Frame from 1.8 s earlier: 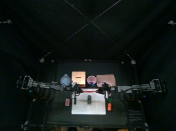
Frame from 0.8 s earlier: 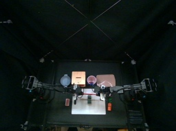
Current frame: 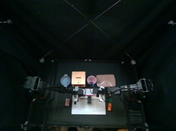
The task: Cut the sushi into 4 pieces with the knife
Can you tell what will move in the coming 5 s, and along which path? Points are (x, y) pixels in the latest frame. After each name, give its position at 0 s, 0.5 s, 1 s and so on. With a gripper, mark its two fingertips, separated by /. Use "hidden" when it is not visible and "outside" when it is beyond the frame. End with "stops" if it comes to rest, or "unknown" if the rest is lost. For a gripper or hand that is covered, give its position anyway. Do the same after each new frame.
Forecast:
sushi piece with red centre: (89, 97) (89, 97) (89, 97) (89, 97) (89, 97) (89, 97) (89, 96) (89, 94) (89, 93) stops

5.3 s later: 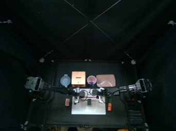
red knife: (90, 97) (91, 99) (91, 100) (90, 100) (90, 100) (90, 101) (90, 102) (90, 101) (90, 101) (90, 101) (90, 99)
sushi piece with green centre: (89, 100) (89, 100) (89, 101) (89, 101) (89, 101) (89, 101) (89, 101) (90, 99) (90, 98) (90, 97) (90, 96)
robot's left gripper: (83, 95)/(83, 97) (83, 97)/(82, 100) (83, 98)/(83, 101) (83, 99)/(83, 101) (83, 99)/(82, 101) (83, 100)/(82, 102) (83, 100)/(83, 103) (83, 100)/(83, 103) (83, 100)/(82, 102) (83, 99)/(82, 102) (83, 96)/(83, 99)
robot's right gripper: (99, 98)/(99, 97) (99, 100)/(99, 100) (99, 101)/(99, 101) (99, 101)/(99, 101) (99, 102)/(99, 101) (99, 102)/(99, 102) (100, 102)/(100, 102) (100, 102)/(100, 101) (100, 102)/(100, 101) (100, 102)/(100, 101) (99, 99)/(99, 99)

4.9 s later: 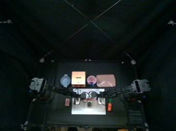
red knife: (90, 99) (90, 98) (90, 99) (90, 101) (90, 102) (90, 103) stops
robot's left gripper: (83, 97)/(83, 99) (83, 95)/(83, 97) (83, 95)/(83, 97) (83, 99)/(82, 102) (82, 101)/(82, 104) (82, 101)/(82, 104) (82, 102)/(82, 105) stops
robot's right gripper: (99, 100)/(99, 99) (99, 98)/(99, 98) (99, 99)/(99, 99) (99, 103)/(99, 102) (99, 104)/(99, 103) stops

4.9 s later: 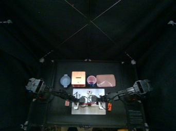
red knife: (90, 104) (90, 104) (90, 104) (90, 104) (90, 104) (90, 104) (90, 104) (90, 104) (90, 102) (90, 100) (90, 101)
dark green sushi piece: (89, 103) (89, 103) (89, 103) (89, 103) (89, 102) (89, 102) (89, 102) (89, 102) (89, 101) stops
robot's left gripper: (82, 103)/(82, 106) (82, 103)/(82, 106) (82, 103)/(82, 106) (82, 103)/(81, 106) (82, 103)/(81, 106) (82, 103)/(81, 106) (82, 103)/(81, 105) (82, 101)/(82, 104) (83, 99)/(82, 101) (83, 97)/(82, 99) (82, 97)/(82, 100)

